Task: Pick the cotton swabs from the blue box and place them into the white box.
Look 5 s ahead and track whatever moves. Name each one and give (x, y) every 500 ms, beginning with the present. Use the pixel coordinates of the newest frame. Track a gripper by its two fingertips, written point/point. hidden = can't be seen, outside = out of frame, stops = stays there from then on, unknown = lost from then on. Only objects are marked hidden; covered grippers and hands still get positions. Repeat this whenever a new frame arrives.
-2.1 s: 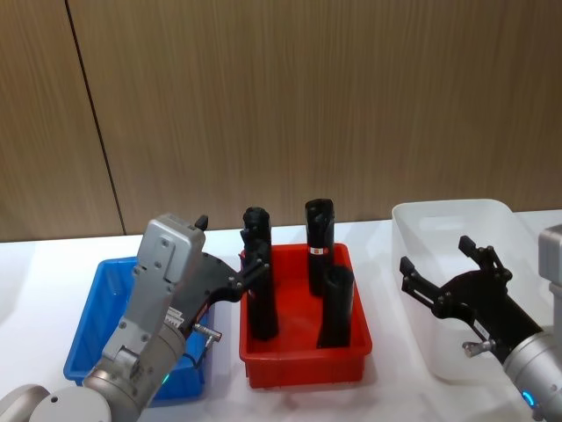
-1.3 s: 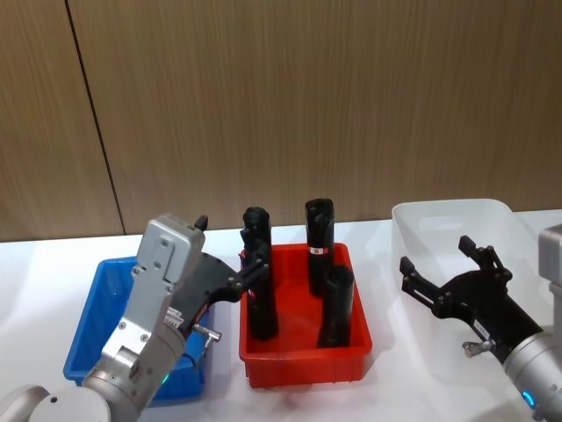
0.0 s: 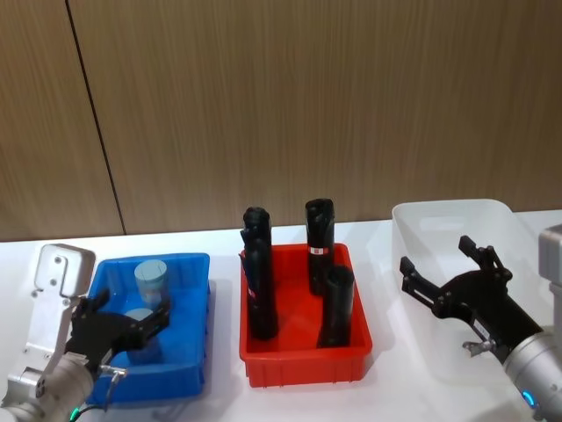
cotton swab jar with blue lid: (141, 336) (141, 336) (141, 336) (141, 336) (141, 336) (143, 329) (144, 319) (156, 291) (182, 273) (218, 274) (237, 282)
robot's left gripper: (105, 299)/(161, 309) (91, 321)/(144, 327) (98, 327)/(148, 332) (106, 330)/(154, 335) (114, 331)/(161, 336) (126, 329)/(158, 333) (126, 314)/(158, 320) (138, 278)/(169, 289) (165, 256)/(194, 274) (203, 253)/(228, 279) (237, 269)/(257, 300)

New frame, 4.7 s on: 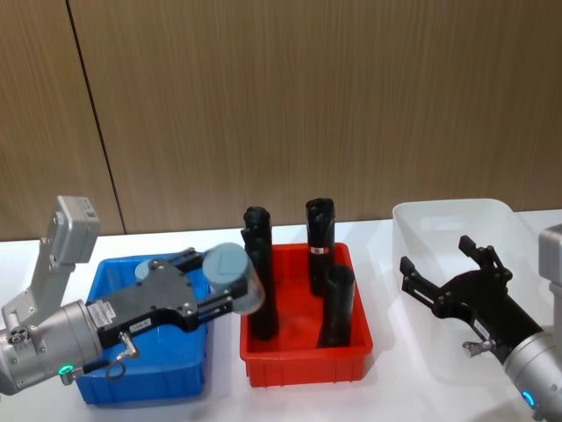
cotton swab jar with blue lid: (234, 278) (239, 285) (245, 292) (249, 298) (249, 298) (249, 298) (249, 298) (249, 298) (249, 298) (245, 301) (240, 304)
robot's left gripper: (219, 258)/(242, 286) (241, 274)/(260, 306) (238, 276)/(257, 307) stops
robot's right gripper: (404, 260)/(460, 239) (404, 260)/(460, 239) (403, 260)/(459, 239) (381, 274)/(433, 247) (350, 303)/(394, 264) (318, 330)/(356, 283) (293, 334)/(328, 285) (271, 333)/(305, 284) (248, 332)/(282, 281) (225, 330)/(260, 277) (212, 338)/(246, 283)

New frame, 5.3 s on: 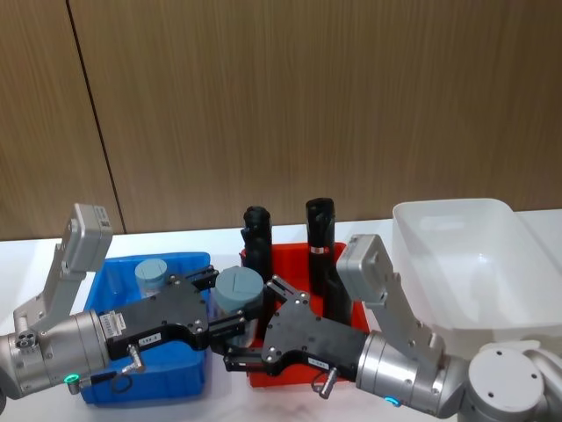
robot's right gripper: (208, 341)/(243, 285) (208, 343)/(242, 288) (215, 340)/(250, 287) (220, 348)/(252, 296) (222, 353)/(253, 302) (220, 342)/(253, 294) (216, 340)/(248, 294) (212, 338)/(245, 294) (207, 335)/(240, 294) (209, 329)/(229, 302) (209, 330)/(229, 304)

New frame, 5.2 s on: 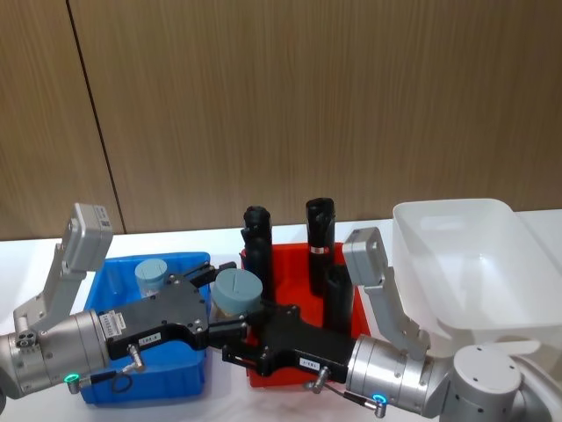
cotton swab jar with blue lid: (234, 307) (247, 305) (261, 302) (289, 289) (335, 263) (387, 238) (432, 234) (462, 256) (449, 297) (443, 299) (442, 301)
robot's left gripper: (232, 272)/(259, 312) (230, 270)/(260, 315) (230, 270)/(259, 315) (230, 270)/(260, 315) (230, 270)/(259, 315) (230, 270)/(259, 315) (230, 270)/(259, 315) (230, 270)/(259, 315) (230, 270)/(259, 315) (231, 264)/(266, 307) (230, 255)/(271, 293)
robot's right gripper: (209, 331)/(229, 304) (214, 331)/(234, 304) (233, 325)/(255, 300) (267, 306)/(288, 284) (313, 276)/(336, 257) (364, 249)/(389, 231) (410, 247)/(436, 231) (448, 249)/(476, 235) (455, 254)/(499, 235) (442, 257)/(487, 237) (423, 260)/(471, 239)

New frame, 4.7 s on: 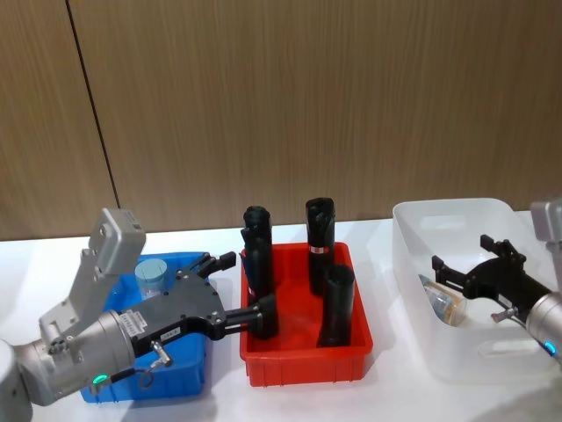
robot's left gripper: (232, 261)/(269, 302) (229, 252)/(272, 289) (221, 241)/(271, 274) (210, 230)/(265, 258) (203, 224)/(260, 251) stops
robot's right gripper: (434, 259)/(480, 238) (417, 261)/(466, 240) (406, 260)/(460, 239) (404, 260)/(460, 239) (404, 260)/(460, 239) (404, 260)/(460, 239) (389, 270)/(442, 249) (364, 290)/(411, 266) (346, 301)/(390, 276) (332, 302)/(374, 275) (320, 299)/(361, 272)

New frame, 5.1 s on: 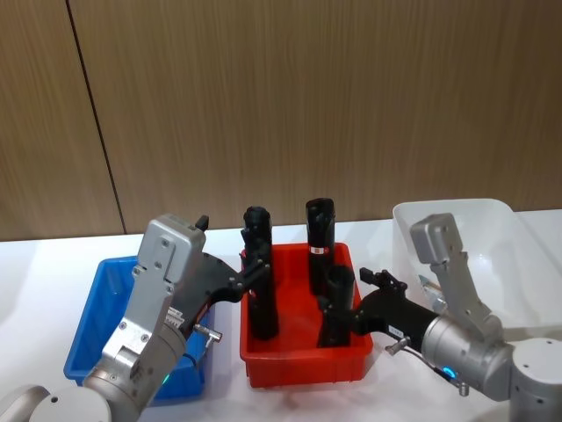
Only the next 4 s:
black garbage bag roll: (336, 309) (336, 309) (341, 304) (340, 286) (370, 254) (423, 220) (465, 210) (491, 235) (484, 270)
robot's right gripper: (318, 299)/(359, 272) (315, 294)/(353, 270) (324, 283)/(345, 271) (322, 262)/(340, 252) (347, 200)/(364, 191) (413, 165)/(431, 157) (462, 174)/(481, 166) (483, 194)/(504, 187) (477, 202)/(520, 189)

